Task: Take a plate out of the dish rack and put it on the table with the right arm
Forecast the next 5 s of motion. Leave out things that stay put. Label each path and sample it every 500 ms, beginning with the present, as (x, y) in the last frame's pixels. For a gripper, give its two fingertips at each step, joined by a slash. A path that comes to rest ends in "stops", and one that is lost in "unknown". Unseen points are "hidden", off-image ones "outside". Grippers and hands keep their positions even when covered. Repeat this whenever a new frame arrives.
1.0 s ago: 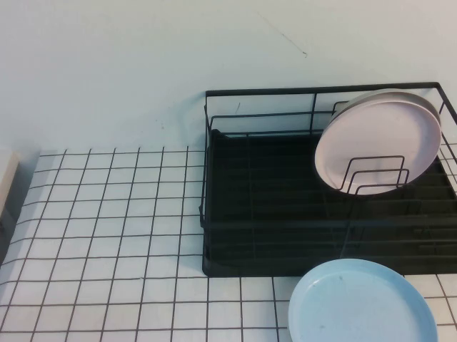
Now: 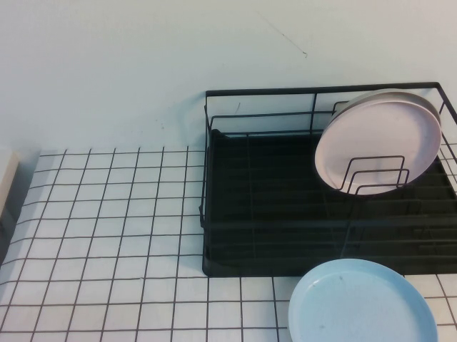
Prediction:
pink plate: (378, 148) (378, 148) (378, 148) (378, 148) (378, 148) (378, 148) (378, 148) (378, 148) (378, 148) (379, 140) (384, 101)
black robot gripper: outside outside outside outside outside outside (433, 133)/(441, 110) (424, 133)/(432, 110) (416, 130)/(424, 111) (422, 112)/(424, 107) (434, 79)/(436, 75)

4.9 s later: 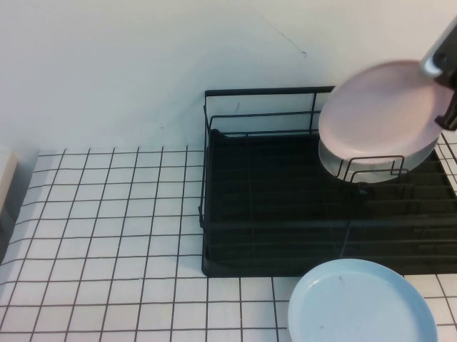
pink plate: (386, 113) (377, 56) (388, 244) (381, 294) (373, 309) (363, 315) stops
black robot gripper: (434, 79)/(436, 75) outside outside (445, 291)/(446, 297) (431, 304)/(433, 311) outside outside outside outside outside outside

